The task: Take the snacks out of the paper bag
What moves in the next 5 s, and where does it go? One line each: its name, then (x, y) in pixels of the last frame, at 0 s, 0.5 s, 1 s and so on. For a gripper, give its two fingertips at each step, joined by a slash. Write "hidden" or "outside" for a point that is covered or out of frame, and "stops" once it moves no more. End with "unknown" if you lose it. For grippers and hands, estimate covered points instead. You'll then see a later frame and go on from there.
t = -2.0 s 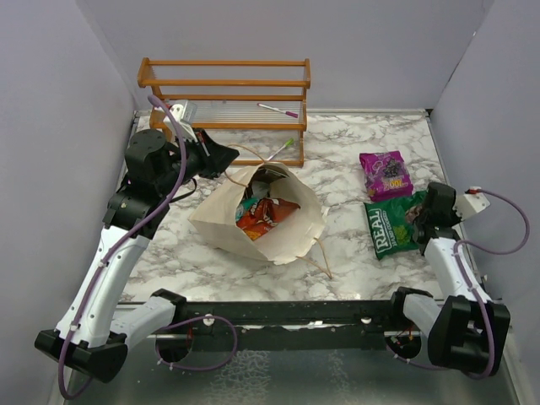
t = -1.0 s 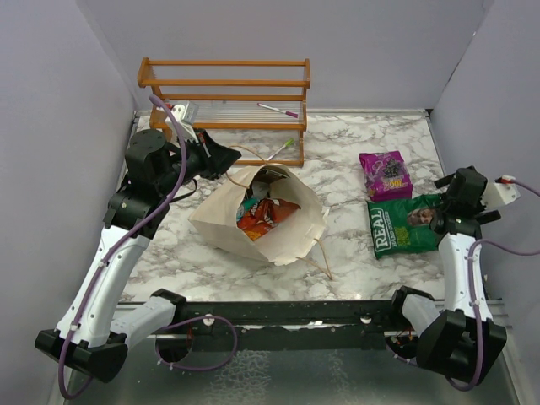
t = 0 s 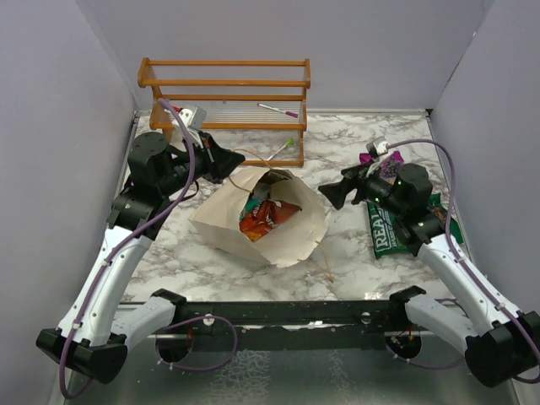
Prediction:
red Doritos bag: (266, 218) (266, 218) (264, 219) (263, 220) (261, 220) (259, 218) (257, 211) (262, 200) (294, 194) (329, 174) (342, 150)
teal Fox's candy bag: (255, 213) (255, 213) (255, 213) (255, 213) (254, 212) (253, 210) (253, 210) (252, 218) (257, 225) stops
robot's right gripper: (319, 187)/(340, 172) (279, 229)/(281, 196) (275, 226)/(275, 196) (268, 210)/(272, 187) (267, 210)/(269, 203) (265, 208)/(265, 206) (264, 192)/(264, 191) (275, 173)/(276, 171) (322, 172)/(323, 171) (386, 157)/(388, 157) (374, 150)/(376, 150)

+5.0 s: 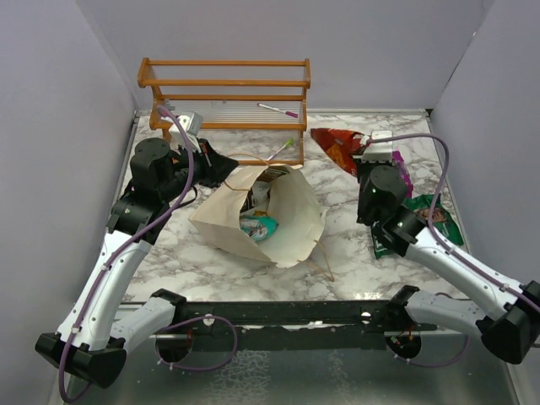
red Doritos bag: (343, 149) (420, 169) (425, 191) (413, 213) (409, 213) (408, 210) (407, 206) stops
brown sea salt chips bag: (260, 189) (260, 189) (260, 190) (260, 191) (262, 196) stops
robot's left gripper: (237, 161)/(237, 161) (238, 161)/(238, 161) (240, 167)/(240, 167) (238, 169)/(238, 169) (243, 175)/(243, 175) (249, 176)/(249, 176) stops
robot's right gripper: (375, 151)/(377, 151) (449, 185)/(450, 186) (435, 204)/(436, 205) (382, 203)/(398, 211) (377, 175)/(408, 182) (342, 192)/(366, 177) (313, 212)/(326, 182) (282, 224)/(291, 191) (278, 212)/(283, 179) (273, 198)/(279, 168) (268, 201)/(270, 181)

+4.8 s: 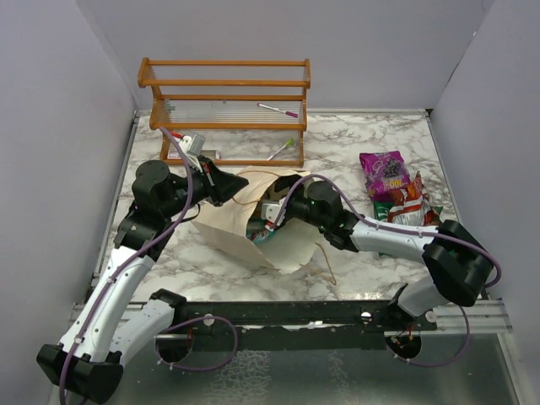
purple candy bag: (386, 175) (386, 175) (386, 175) (386, 175) (386, 175) (386, 175) (386, 175) (386, 175) (385, 175) (383, 176) (370, 179)
red Doritos bag: (407, 205) (407, 205) (407, 205) (407, 205) (407, 207) (406, 212) hidden (407, 216) (406, 216) (404, 220) (400, 229)
brown sea salt chips bag: (263, 200) (263, 200) (264, 201) (266, 202) (294, 219) (341, 201) (343, 158) (364, 133) (385, 144) (399, 164) (384, 177)
robot's left gripper: (248, 180)/(248, 180) (247, 180)/(247, 180) (245, 179)/(245, 179) (239, 178)/(239, 178) (236, 178)/(236, 178) stops
robot's right gripper: (270, 201)/(272, 176) (266, 199)/(268, 187) (263, 198)/(264, 196) (277, 195)/(277, 193) (308, 192)/(309, 190) (355, 163)/(357, 162) (369, 111)/(371, 111) (394, 108)/(396, 108) (450, 123)/(451, 123) (397, 174)/(398, 174) (360, 199)/(363, 200)

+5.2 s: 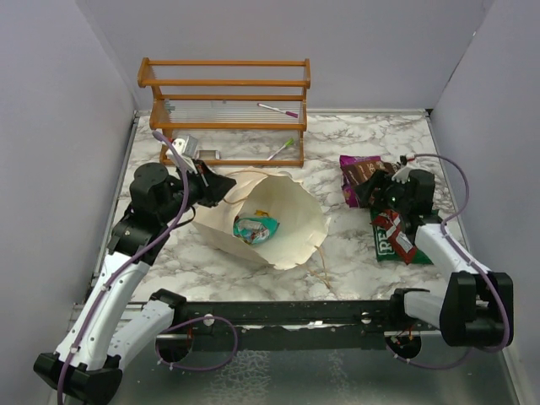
cream paper bag: (262, 219) (265, 221) (266, 232) (266, 234) (258, 237) (253, 240) (251, 240) (248, 240) stops
teal Fox's candy bag: (256, 229) (256, 231) (258, 240) (257, 242) (253, 244) (251, 245) (250, 245) (250, 245) hidden hidden hidden
robot's left gripper: (235, 179)/(235, 179) (241, 195)/(241, 195) (248, 220)/(248, 220) (258, 221)/(258, 221) (246, 214)/(246, 214) (247, 213)/(247, 213) (248, 213)/(248, 213) (246, 211)/(246, 211) stops
robot's right gripper: (355, 188)/(373, 193) (356, 176)/(380, 176) (316, 211)/(329, 192) (304, 229)/(311, 205) (268, 287)/(269, 247) (277, 288)/(274, 254) (262, 287)/(257, 258) (256, 273)/(254, 245) (244, 261)/(245, 234) (239, 249)/(240, 239) (240, 249)/(240, 247)

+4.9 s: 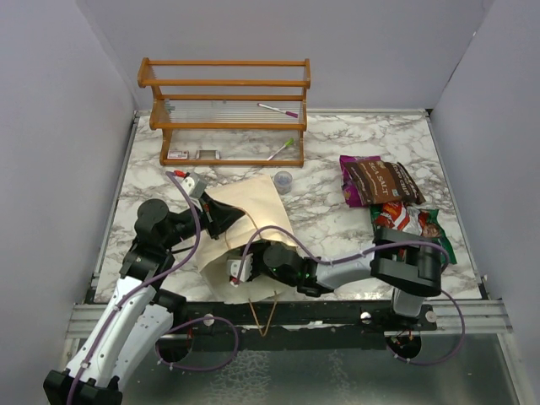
cream paper bag: (246, 240) (245, 238) (246, 235) (248, 229) (253, 216) (253, 216) (251, 217) (249, 220) (249, 226) stops
teal Fox's candy bag: hidden (243, 250) (253, 251) (276, 230) (296, 175) (285, 174) (286, 142) (320, 170) (336, 204) (338, 215) (337, 216)
robot's left gripper: (244, 210)/(244, 210) (243, 209)/(243, 209) (238, 201)/(238, 201) (230, 195)/(230, 195) (225, 193)/(225, 193) (225, 192)/(225, 192) (222, 191)/(222, 191) (220, 193)/(220, 193) (229, 201)/(229, 201) (233, 207)/(233, 207) (237, 210)/(237, 210)
robot's right gripper: (239, 249)/(240, 246) (250, 257)/(250, 255) (269, 257)/(269, 255) (299, 245)/(300, 242) (309, 187)/(311, 186) (290, 210)/(291, 209) (294, 160)/(296, 159) (336, 154)/(337, 154) (343, 205)/(344, 205) (360, 209)/(380, 218) (308, 232)/(323, 204)

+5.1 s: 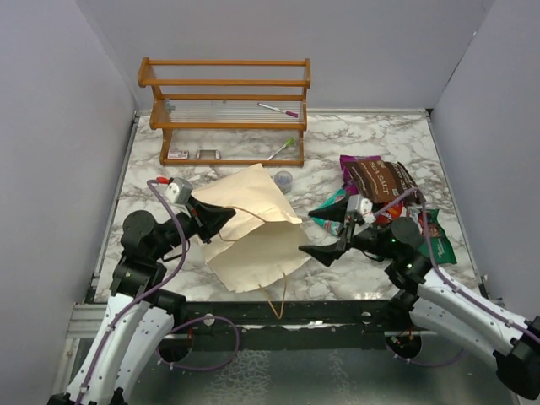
cream paper bag: (251, 229) (251, 228) (250, 228) (247, 224) (244, 221) (239, 216) stops
robot's left gripper: (235, 209)/(235, 209) (232, 208)/(232, 208) (233, 211)/(233, 211) (233, 212)/(233, 212) (232, 212)/(232, 212) (229, 211)/(229, 211) (225, 208)/(225, 208) (228, 210)/(228, 210) (233, 211)/(233, 211) (228, 209)/(228, 209) (224, 207)/(224, 207)
robot's right gripper: (299, 247)/(307, 214) (254, 281)/(253, 247) (234, 259)/(232, 236) (223, 239)/(223, 219) (214, 235)/(215, 215) (214, 224)/(215, 223) (222, 232)/(223, 226) (212, 237)/(214, 218) (209, 222)/(209, 218) (226, 220)/(226, 219) (238, 234)/(239, 232)

